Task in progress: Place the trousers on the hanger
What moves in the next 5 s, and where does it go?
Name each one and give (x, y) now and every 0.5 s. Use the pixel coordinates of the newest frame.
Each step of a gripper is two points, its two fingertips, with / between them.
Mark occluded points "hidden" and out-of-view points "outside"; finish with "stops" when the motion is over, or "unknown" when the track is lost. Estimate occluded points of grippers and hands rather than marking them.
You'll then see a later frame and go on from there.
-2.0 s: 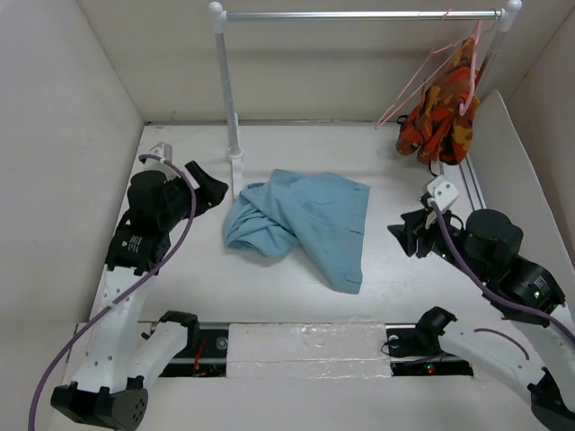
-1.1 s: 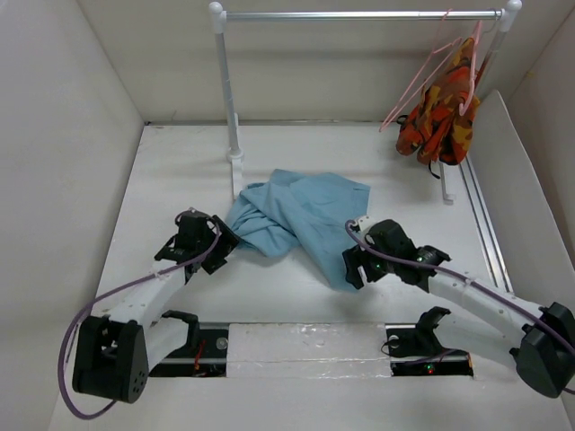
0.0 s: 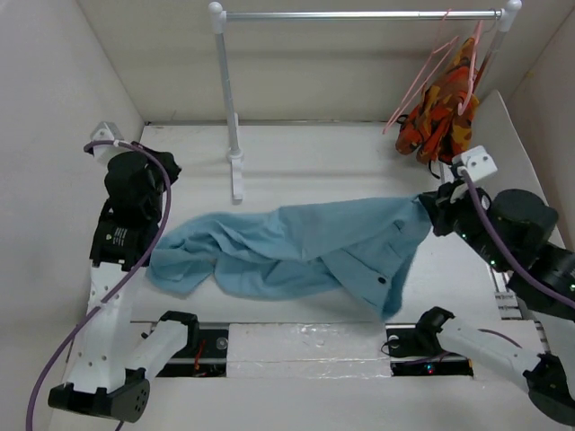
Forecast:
light blue trousers: (301, 251) (317, 274) (319, 277) (313, 272) (294, 255) (296, 251) (301, 244) (301, 244) (301, 244) (303, 242) (307, 242)
robot's left gripper: (168, 154)/(169, 153) (181, 201)/(196, 189) (202, 257)/(220, 236) (205, 222)/(207, 220) (140, 186)/(142, 183) (177, 162)/(180, 160) (198, 196)/(217, 185) (289, 266)/(318, 270) (304, 286)/(323, 290) (307, 291)/(309, 292) (304, 262)/(334, 269)
robot's right gripper: (422, 191)/(422, 191) (424, 206)/(424, 206) (408, 215)/(408, 215) (404, 217)/(404, 217) (462, 212)/(462, 212) (436, 185)/(440, 185) (409, 199)/(409, 199) (399, 236)/(415, 238) (412, 203)/(427, 207) (422, 190)/(422, 190) (421, 178)/(436, 183)

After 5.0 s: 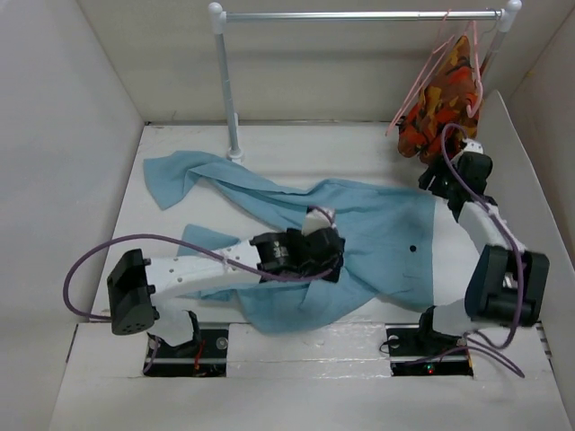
light blue trousers: (307, 242) (307, 242) (307, 242) (307, 242) (307, 242) (307, 242) (307, 242) (304, 242) (292, 236) stops
robot's left gripper: (304, 262)/(334, 269) (216, 202)/(232, 190) (177, 241)/(188, 221) (168, 203)/(178, 185) (168, 207)/(174, 190) (169, 207)/(173, 193) (159, 186)/(160, 184) (131, 161)/(132, 159) (126, 132)/(127, 130) (171, 160)/(186, 144) (246, 211)/(266, 203)
robot's right gripper: (421, 178)/(435, 183) (325, 262)/(338, 251) (313, 292)/(319, 284) (326, 310)/(336, 295) (325, 308)/(335, 293) (320, 302)/(329, 287) (312, 291)/(325, 271) (319, 272)/(332, 251) (357, 224)/(357, 224) (409, 221)/(431, 226) (410, 211)/(430, 219)

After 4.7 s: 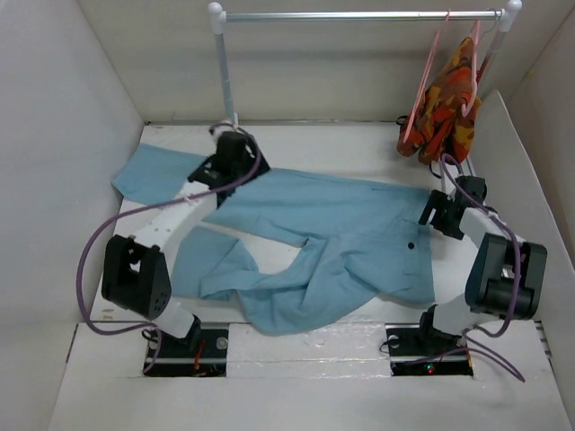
light blue trousers: (292, 235) (292, 235) (310, 232) (323, 230) (325, 230) (324, 229) (321, 228) (317, 227) (314, 224) stops
robot's left gripper: (245, 173)/(264, 164) (241, 211)/(261, 204) (232, 228)/(254, 220) (215, 261)/(240, 250) (218, 276)/(232, 260) (217, 286)/(228, 269) (170, 250)/(171, 248) (141, 207)/(143, 205) (158, 203)/(160, 202) (166, 172)/(174, 164) (122, 208)/(128, 195)
robot's right gripper: (421, 222)/(442, 231) (413, 213)/(416, 214) (446, 190)/(446, 190) (450, 175)/(467, 184) (389, 194)/(405, 193) (364, 229)/(380, 221) (366, 229)/(382, 221) (372, 237)/(388, 229) (372, 236)/(389, 228) (368, 230)/(385, 222) (365, 234)/(365, 234)

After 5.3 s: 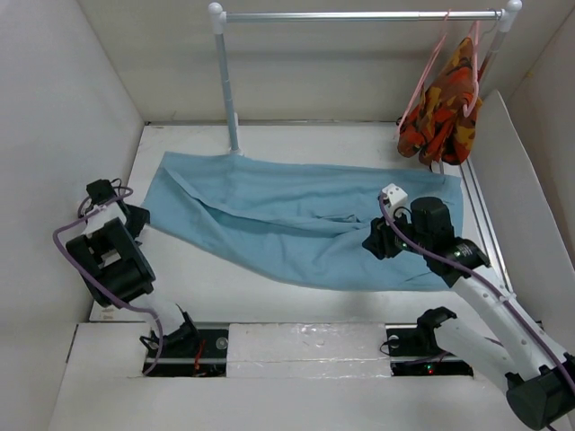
light blue trousers: (314, 222) (313, 222) (311, 223) (313, 224) (318, 224) (320, 224) (319, 224) (317, 212) (316, 198) (315, 195) (316, 192)
robot's left gripper: (139, 241)/(146, 224) (147, 223)/(148, 221) (122, 229)/(123, 227) (129, 236)/(130, 234) (176, 201)/(178, 200) (187, 200)/(189, 198) (168, 192)/(170, 191) (154, 190)/(156, 189) (140, 190)/(141, 188) (149, 153)/(151, 152) (151, 161)/(172, 145)
robot's right gripper: (362, 243)/(371, 237) (364, 248)/(372, 242) (365, 248)/(374, 242) (372, 253)/(390, 249) (437, 259)/(452, 271) (460, 273)/(471, 292) (457, 282)/(458, 283) (490, 233)/(490, 233) (487, 191)/(487, 191) (471, 171)/(471, 171) (456, 160)/(477, 172)

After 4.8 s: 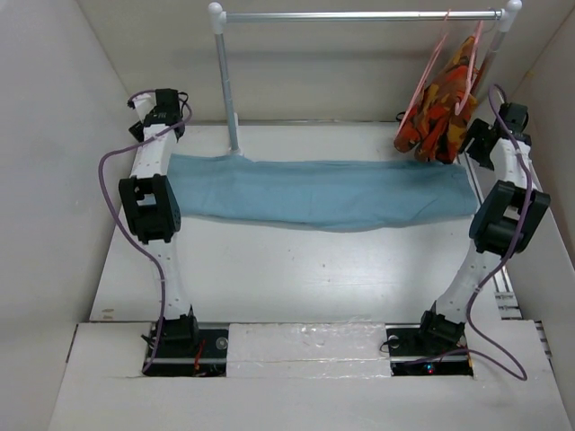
light blue trousers: (316, 192) (316, 192) (316, 192) (316, 192) (311, 201) (301, 223) (299, 228) (303, 227) (329, 221) (345, 224) (312, 224)
robot's left gripper: (149, 153)/(165, 141) (147, 195)/(166, 175) (174, 229)/(191, 211) (175, 214)/(180, 207) (167, 214)/(168, 213) (150, 248)/(156, 242) (197, 219)/(211, 208) (260, 237)/(274, 233) (312, 256)/(314, 256) (365, 274)/(367, 274) (252, 199)/(254, 198)
robot's right gripper: (460, 153)/(480, 164) (458, 193)/(458, 194) (431, 218)/(446, 231) (432, 210)/(435, 214) (438, 223)/(438, 223) (440, 245)/(457, 260) (450, 245)/(468, 266) (455, 238)/(456, 238) (484, 168)/(485, 168) (469, 152)/(471, 153) (366, 146)/(368, 145)

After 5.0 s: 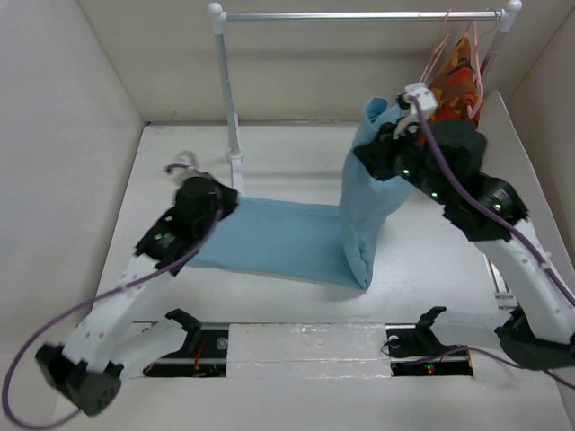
light blue trousers: (310, 224) (284, 233) (261, 241) (261, 241) (261, 241) (261, 241) (262, 243) (264, 246) stops
robot's left gripper: (237, 193)/(239, 192) (155, 152)/(157, 150) (181, 192)/(187, 187) (189, 212)/(205, 202) (198, 218)/(208, 212) (200, 216)/(202, 215) (191, 212)/(192, 211) (177, 214)/(181, 210) (263, 229)/(265, 228) (237, 266)/(239, 264) (244, 240)/(245, 239)
robot's right gripper: (356, 146)/(358, 145) (204, 194)/(206, 193) (234, 230)/(239, 227) (297, 275)/(306, 265) (315, 279)/(326, 268) (327, 266)/(328, 266) (340, 271)/(340, 271) (340, 292)/(350, 283) (329, 268)/(329, 268) (322, 287)/(322, 287) (329, 275)/(329, 275)

